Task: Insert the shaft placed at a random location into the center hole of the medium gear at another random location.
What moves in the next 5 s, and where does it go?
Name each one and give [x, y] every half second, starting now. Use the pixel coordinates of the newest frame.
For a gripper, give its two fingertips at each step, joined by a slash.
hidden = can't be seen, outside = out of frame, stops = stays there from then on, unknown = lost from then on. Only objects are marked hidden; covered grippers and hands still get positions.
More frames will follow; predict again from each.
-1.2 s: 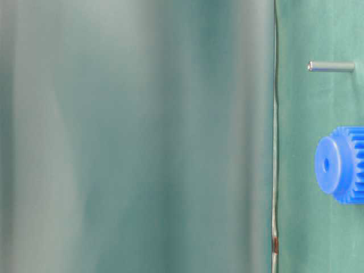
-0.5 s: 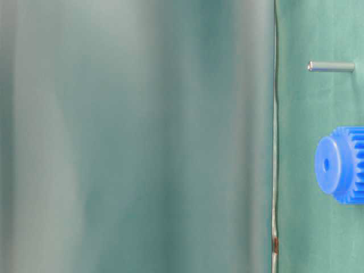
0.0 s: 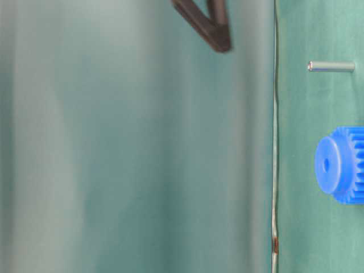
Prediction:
silver metal shaft: [332, 67] [332, 67] [332, 67] [332, 67] [297, 68] [269, 72] [270, 97] [273, 143] [283, 160] [304, 161] [300, 164]
black robot gripper: [227, 50]/[220, 49] [300, 70]/[284, 65] [320, 74]/[304, 69] [317, 72]/[309, 70] [281, 73]/[277, 71] [253, 76]/[250, 75] [253, 102]/[250, 100] [254, 148]/[251, 146] [264, 165]/[261, 163] [284, 167]/[280, 165] [280, 170]/[276, 168]

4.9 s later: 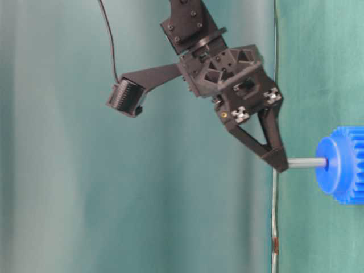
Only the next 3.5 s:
silver metal shaft: [304, 163] [279, 165] [306, 165] [321, 165] [333, 165] [342, 164] [342, 164] hidden
black robot gripper: [284, 170]/[280, 168] [259, 171]/[256, 169] [287, 172]/[283, 169] [303, 172]/[298, 170] [315, 172]/[310, 170] [324, 172]/[319, 170] [326, 174]/[318, 169] [333, 180]/[315, 166]

